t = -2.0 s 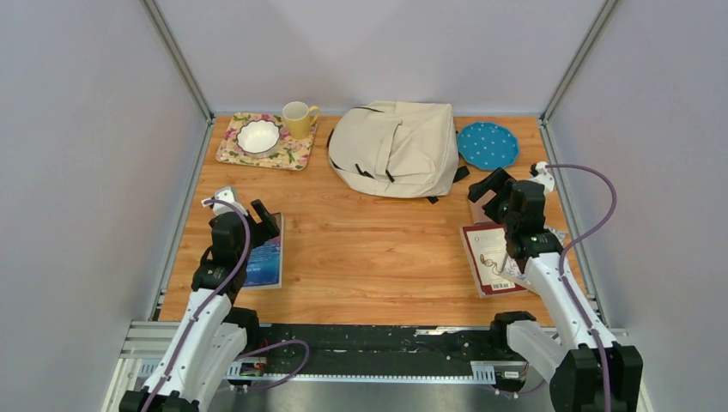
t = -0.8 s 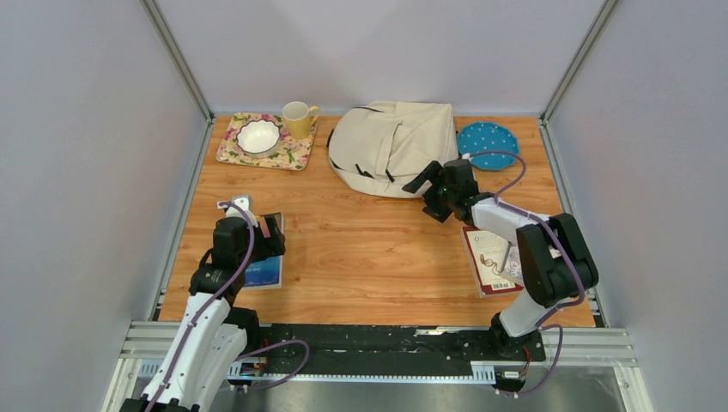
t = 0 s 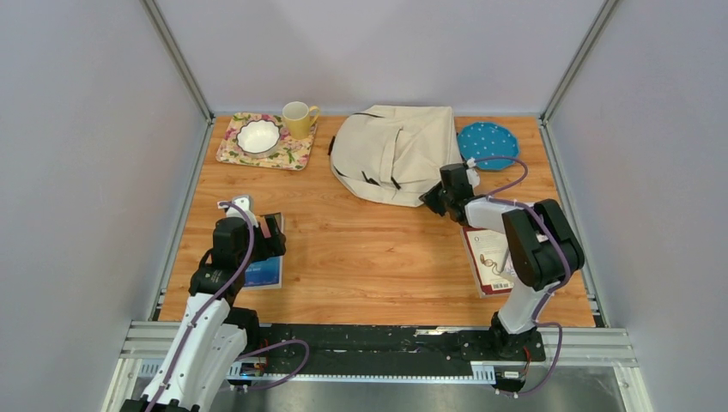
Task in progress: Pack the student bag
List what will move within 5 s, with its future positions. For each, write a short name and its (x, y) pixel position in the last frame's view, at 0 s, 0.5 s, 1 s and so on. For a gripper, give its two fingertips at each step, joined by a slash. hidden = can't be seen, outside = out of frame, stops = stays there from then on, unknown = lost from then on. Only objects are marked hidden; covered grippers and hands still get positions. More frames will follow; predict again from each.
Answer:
cream backpack: (395, 155) (394, 170) (389, 187) (386, 193) (383, 195) (380, 195) (380, 195) (378, 196) stops
robot's left gripper: (255, 242)/(283, 237) (277, 235)/(303, 236) (321, 227)/(346, 233) (342, 224)/(363, 224) (306, 255)/(330, 253) (276, 254)/(305, 250) (283, 250)/(311, 249) (320, 227)/(343, 226) (335, 224)/(353, 222) (338, 228)/(349, 226) (339, 230)/(345, 228)
robot's right gripper: (423, 197)/(423, 197) (425, 207)/(425, 207) (424, 235)/(424, 235) (420, 240)/(420, 241) (418, 242)/(418, 242) (416, 240)/(416, 240) (416, 240)/(416, 240) (412, 241)/(412, 241) (409, 243)/(409, 243) stops

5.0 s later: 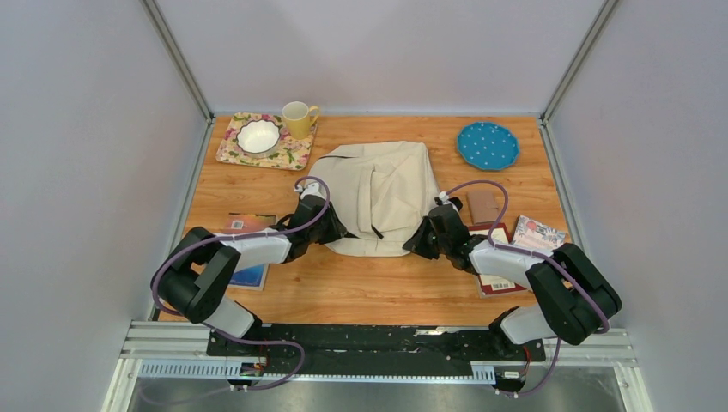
robot's left gripper: (339, 230)/(345, 228) (342, 229)/(342, 229) (342, 229)/(342, 229) (339, 235)/(339, 235) (338, 246)/(338, 246) (358, 249)/(358, 249) (359, 251)/(359, 251) (357, 252)/(357, 252) (329, 253)/(329, 253) (338, 259)/(338, 259) (352, 257)/(352, 257)
robot's right gripper: (404, 246)/(404, 246) (404, 246)/(405, 246) (404, 246)/(405, 246) (419, 235)/(419, 235) (421, 226)/(437, 234) (392, 243)/(408, 257) (378, 243)/(392, 260) (383, 253)/(383, 253) (402, 238)/(402, 238) (405, 244)/(419, 252) (380, 248)/(389, 262)

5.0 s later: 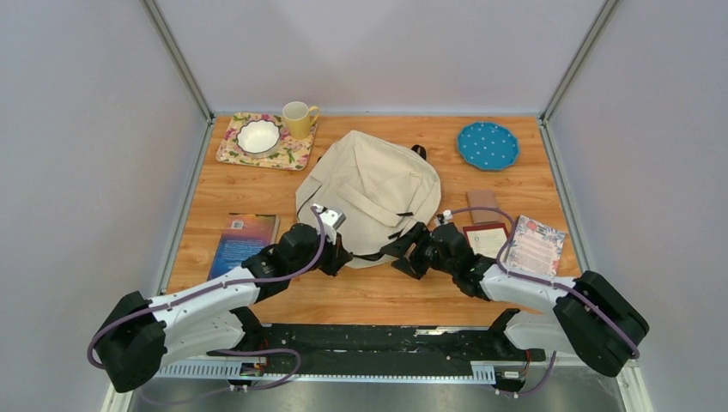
cream backpack: (367, 198) (369, 199) (372, 201) (380, 206) (376, 205) (370, 203) (369, 203) (370, 205) (370, 205) (371, 206) (377, 209)
robot's left gripper: (352, 256)/(352, 256) (356, 255)/(356, 255) (352, 253)/(352, 253) (323, 248)/(323, 248) (327, 256)/(327, 256) (342, 260)/(342, 260) (348, 249)/(348, 249) (348, 250)/(348, 250) (349, 250)/(349, 250) (348, 251)/(348, 251) (331, 248)/(331, 248)
robot's right gripper: (381, 248)/(391, 262) (372, 248)/(380, 264) (375, 251)/(376, 253) (403, 244)/(403, 244) (413, 234)/(413, 234) (415, 231)/(427, 236) (386, 254)/(395, 264) (373, 251)/(381, 262) (371, 242)/(379, 254) (376, 245)/(376, 246) (388, 255)/(388, 255)

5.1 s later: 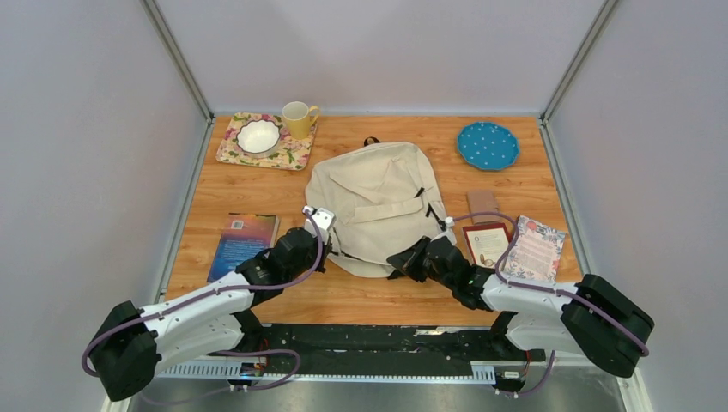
blue and orange book: (243, 250) (243, 250) (243, 250) (243, 250) (243, 250) (243, 250) (243, 250) (246, 249) (252, 247) (266, 246) (271, 245)
robot's left gripper: (329, 245)/(329, 245) (325, 245)/(325, 245) (323, 237)/(323, 237) (303, 232)/(304, 232) (281, 224)/(306, 226) (249, 219)/(278, 214) (229, 222)/(256, 210) (208, 256)/(229, 236) (223, 257)/(242, 237) (244, 266)/(260, 247) (253, 268)/(268, 250)
robot's right gripper: (390, 258)/(390, 258) (394, 264)/(394, 264) (393, 263)/(393, 263) (396, 270)/(400, 272) (396, 241)/(409, 243) (397, 251)/(411, 253) (421, 197)/(442, 205) (356, 242)/(376, 243) (321, 249)/(342, 250) (301, 241)/(321, 242) (290, 248)/(305, 248)

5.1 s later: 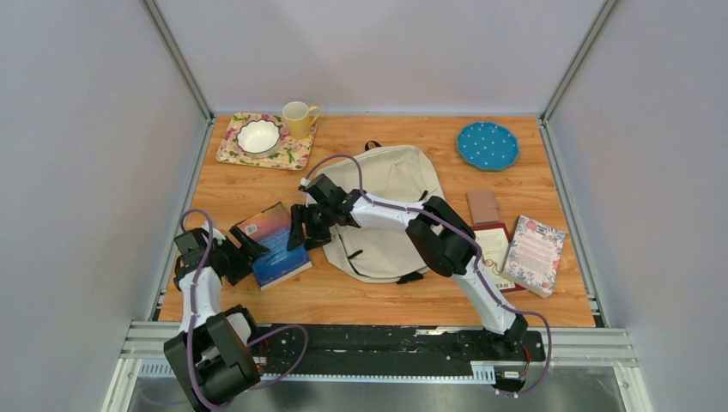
blue and orange book: (272, 245) (273, 244) (282, 241) (295, 236) (298, 229) (299, 232) (298, 230) (287, 206) (289, 189) stops
robot's left gripper: (254, 268)/(269, 250) (255, 265)/(269, 251) (248, 259)/(267, 244) (240, 239)/(260, 224) (270, 238)/(280, 224) (283, 234)/(286, 223) (282, 224)/(283, 221) (266, 194)/(268, 191) (268, 181)/(269, 177) stops
robot's right gripper: (290, 248)/(305, 248) (296, 247)/(301, 248) (302, 249)/(306, 250) (311, 233)/(315, 234) (316, 223)/(318, 225) (318, 228)/(319, 231) (325, 236)/(328, 240) (347, 226)/(359, 233) (313, 223)/(321, 239) (309, 212)/(314, 233) (308, 204)/(310, 224)

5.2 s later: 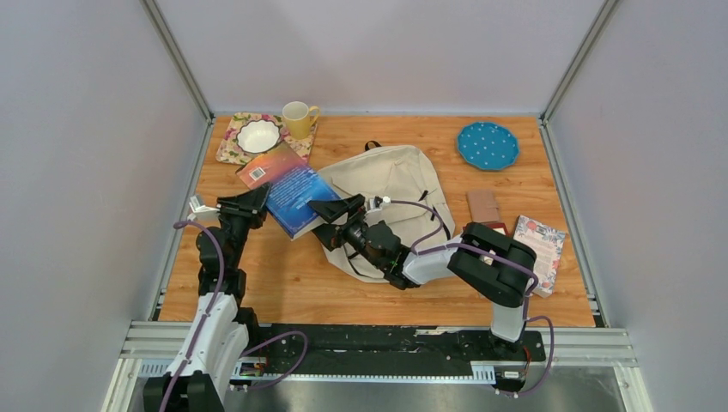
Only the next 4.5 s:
blue and orange book: (288, 190) (291, 191) (296, 193) (300, 194) (299, 192) (297, 189) (297, 189) (307, 194) (384, 200) (468, 205)
robot's left gripper: (269, 186)/(268, 182) (268, 189)/(267, 186) (280, 196)/(279, 186) (298, 201)/(298, 197) (295, 198)/(295, 194) (293, 193)/(293, 190) (298, 195)/(297, 192) (299, 195)/(297, 192) (293, 205)/(308, 200) (370, 225)/(388, 243)
robot's right gripper: (312, 199)/(312, 219) (318, 196)/(318, 202) (324, 193)/(324, 197) (332, 199)/(332, 203) (341, 215)/(349, 223) (335, 217)/(337, 227) (325, 197)/(326, 207) (324, 197)/(325, 201) (396, 195)/(400, 198) (471, 213)/(479, 217)

